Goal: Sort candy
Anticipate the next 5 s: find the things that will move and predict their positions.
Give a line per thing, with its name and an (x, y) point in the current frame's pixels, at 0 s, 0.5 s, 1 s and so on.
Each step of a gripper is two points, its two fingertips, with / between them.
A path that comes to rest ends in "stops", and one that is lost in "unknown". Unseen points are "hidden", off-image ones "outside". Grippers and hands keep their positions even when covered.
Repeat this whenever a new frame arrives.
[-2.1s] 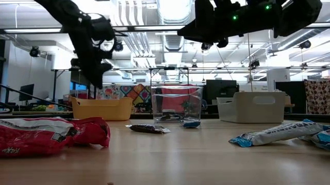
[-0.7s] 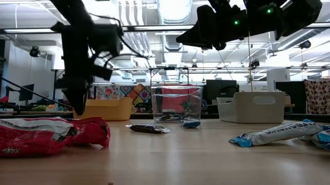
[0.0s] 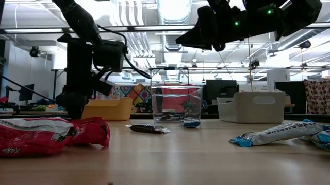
dark brown chocolate bar: hidden hidden (120, 80) (153, 62) (169, 53) (167, 53) (164, 56) (164, 57) (164, 55) (178, 68) (176, 79)
robot's left gripper: (78, 121)/(76, 124) (81, 118)/(81, 118) (119, 77)/(119, 77) (156, 54)/(156, 54) (169, 50)/(169, 50) (167, 46)/(167, 46) (163, 52)/(163, 52) (163, 51)/(163, 51) (146, 62)/(145, 61) (101, 76)/(100, 76) (74, 90)/(74, 90)
robot's right gripper: (176, 42)/(181, 44) (177, 42)/(182, 44) (174, 38)/(176, 41) (171, 22)/(174, 28) (171, 26)/(174, 31) (173, 38)/(175, 40) (170, 47)/(170, 46) (170, 44)/(170, 44) (167, 44)/(167, 44) (180, 60)/(180, 60) (178, 71)/(178, 71)

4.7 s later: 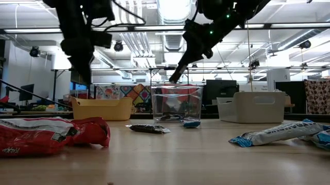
dark brown chocolate bar: (178, 72) (174, 83) (173, 114) stops
dark brown chocolate bar: hidden hidden hidden hidden hidden hidden hidden hidden hidden (9, 98) (95, 51)
robot's left gripper: (87, 84)/(87, 84) (66, 91)/(67, 92) (64, 91)/(65, 93) (62, 91)/(64, 93) (45, 91)/(42, 89) outside outside outside outside (18, 93)/(18, 93) (112, 14)/(112, 14)
robot's right gripper: (179, 64)/(180, 64) (176, 71)/(177, 71) (178, 73)/(179, 73) (177, 72)/(178, 72) (175, 69)/(180, 71) (172, 66)/(177, 68) (170, 63)/(174, 66) (170, 63)/(174, 66) (170, 63)/(174, 66) (169, 62)/(172, 65) (155, 34)/(156, 38)

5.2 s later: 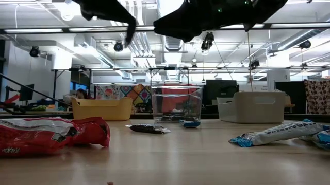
dark brown chocolate bar: (130, 32) (157, 33) (159, 34) (165, 47) (176, 72) (178, 86) (183, 118) stops
robot's left gripper: (132, 21)/(132, 21) (156, 21)/(156, 21) (159, 22)/(159, 22) (143, 16)/(144, 15) (97, 51)/(98, 51) (92, 62)/(93, 62) (102, 62)/(101, 63) (113, 55)/(112, 55) (103, 54)/(101, 52) (100, 54)/(98, 53) (103, 55)/(102, 54)
robot's right gripper: (154, 25)/(154, 30) (154, 32)/(157, 36) (156, 34)/(156, 34) (160, 47)/(161, 47) (174, 76)/(175, 76) (174, 79)/(176, 79) (175, 69)/(180, 71) (175, 19)/(182, 29) (199, 31)/(208, 42) (193, 72)/(204, 77) (188, 111)/(201, 111)

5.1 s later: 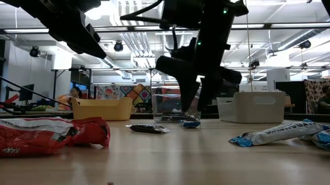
white and blue candy bar: (191, 124) (191, 124) (190, 121) (187, 122) (180, 113) (163, 81) (140, 57) (139, 60) (129, 63) (106, 69) (98, 87)
robot's left gripper: (103, 56)/(102, 54) (103, 56)/(102, 55) (103, 58)/(101, 56) (103, 58)/(101, 56) (100, 59)/(97, 58) (118, 55)/(112, 57) (131, 59)/(125, 67) (133, 62)/(132, 62) (121, 66)/(120, 66) (96, 64)/(96, 64) (90, 85)/(90, 85)
robot's right gripper: (185, 112)/(198, 111) (179, 115)/(194, 114) (179, 125)/(195, 124) (182, 126)/(190, 126) (178, 114)/(183, 114) (159, 80)/(162, 82) (136, 58)/(139, 62) (136, 57)/(139, 61) (140, 48)/(148, 60) (151, 38)/(158, 48) (164, 47)/(170, 55)

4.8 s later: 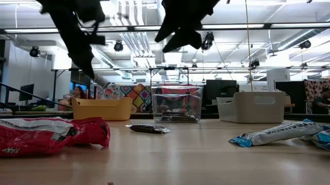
white and blue candy bar: (99, 80) (96, 97) hidden hidden hidden hidden hidden hidden hidden hidden hidden
white and blue candy bar: (277, 134) (277, 134) (277, 134) (277, 134) (277, 134) (277, 134) (277, 134) (276, 135) (242, 116) (191, 60) (161, 38)
robot's left gripper: (91, 76)/(91, 77) (90, 94)/(90, 94) (92, 95)/(93, 97) (108, 78)/(110, 78) (122, 51)/(122, 49) (123, 49)/(121, 47) (123, 49)/(122, 46) (123, 49)/(122, 46) (123, 44)/(121, 41) (129, 30)/(122, 28) (138, 35)/(131, 35)
robot's right gripper: (157, 42)/(164, 51) (167, 50)/(173, 58) (174, 54)/(181, 62) (199, 54)/(202, 64) (233, 52)/(227, 63) (266, 82)/(253, 89) (305, 136)/(282, 130) (299, 148)/(285, 143) (255, 125)/(250, 124) (199, 66)/(198, 69) (163, 39)/(164, 44)

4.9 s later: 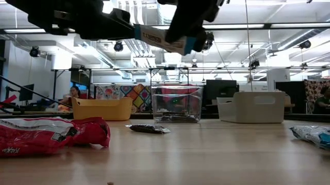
white and blue candy bar: (164, 39) (151, 35) (148, 41) (141, 51) (118, 75) (107, 86) (97, 97) hidden hidden hidden hidden
robot's left gripper: (138, 35)/(132, 34) (139, 31)/(132, 31) (137, 31)/(136, 31) (135, 52)/(135, 52) (108, 71)/(108, 71) (94, 90)/(94, 90) (96, 92)/(98, 93) (99, 89)/(101, 90) (115, 69)/(116, 69) (121, 60)/(121, 59) (121, 61)/(122, 60)
robot's right gripper: (168, 42)/(168, 47) (153, 37)/(154, 42) (149, 34)/(150, 41) (165, 40)/(168, 53) (172, 32)/(175, 44) (172, 34)/(175, 45) (171, 37)/(174, 47) (167, 42)/(169, 52) (157, 86)/(160, 89) (148, 108)/(154, 106) (145, 130)/(152, 127)

